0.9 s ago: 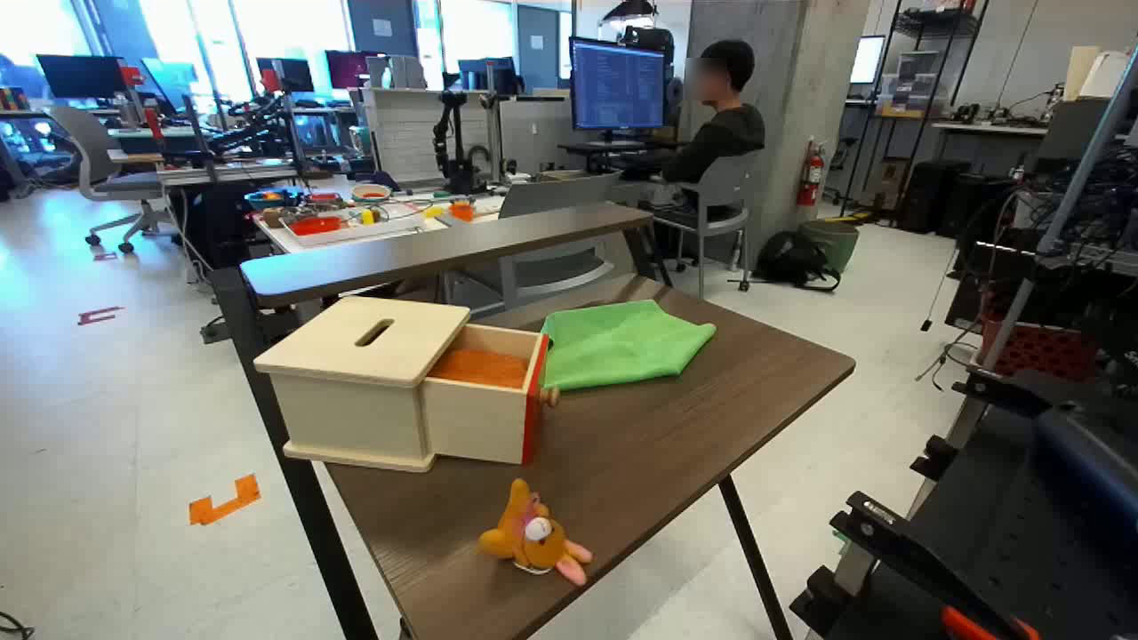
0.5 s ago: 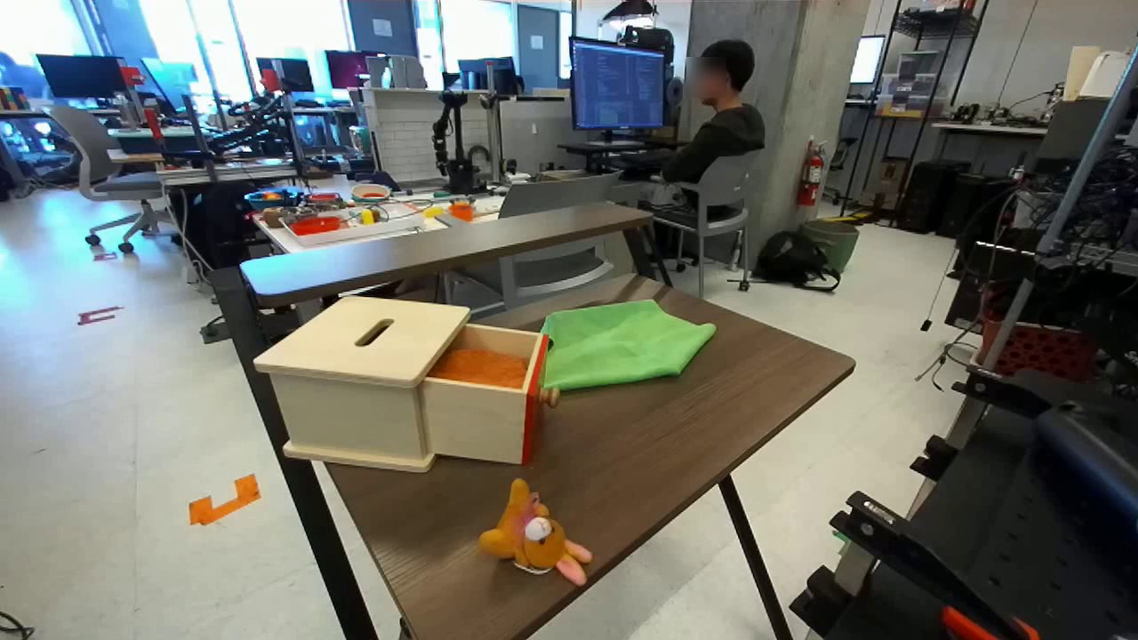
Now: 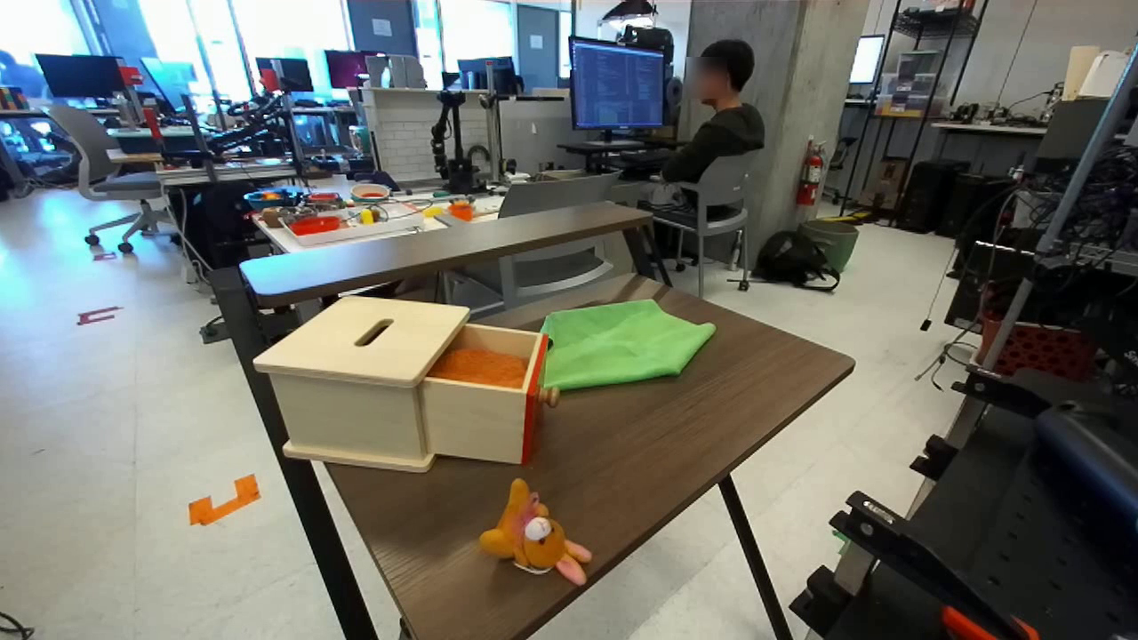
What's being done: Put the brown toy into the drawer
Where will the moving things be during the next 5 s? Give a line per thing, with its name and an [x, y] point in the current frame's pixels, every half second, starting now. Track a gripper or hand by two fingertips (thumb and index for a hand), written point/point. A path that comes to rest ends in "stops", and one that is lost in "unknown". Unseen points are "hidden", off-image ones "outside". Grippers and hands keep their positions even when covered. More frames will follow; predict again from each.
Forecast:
brown plush rabbit toy: [533, 535] [533, 535] [533, 535] [533, 535] [527, 549] [519, 547] [501, 433] [490, 332] [499, 328] [506, 346] [520, 356]
human hand: outside outside outside outside outside outside outside [1127, 160]/[1108, 185] [1116, 174]/[1094, 199] [1111, 178]/[1088, 203] [1126, 162]/[1111, 179]
gripper: outside [762, 297]/[625, 312] [693, 491]/[573, 529] [625, 507]/[515, 534] [564, 528]/[494, 545] [534, 535]/[513, 540] [514, 451]/[497, 452] [507, 328]/[491, 326] [513, 343]/[499, 342] [527, 359]/[511, 358] [545, 350]/[483, 345]

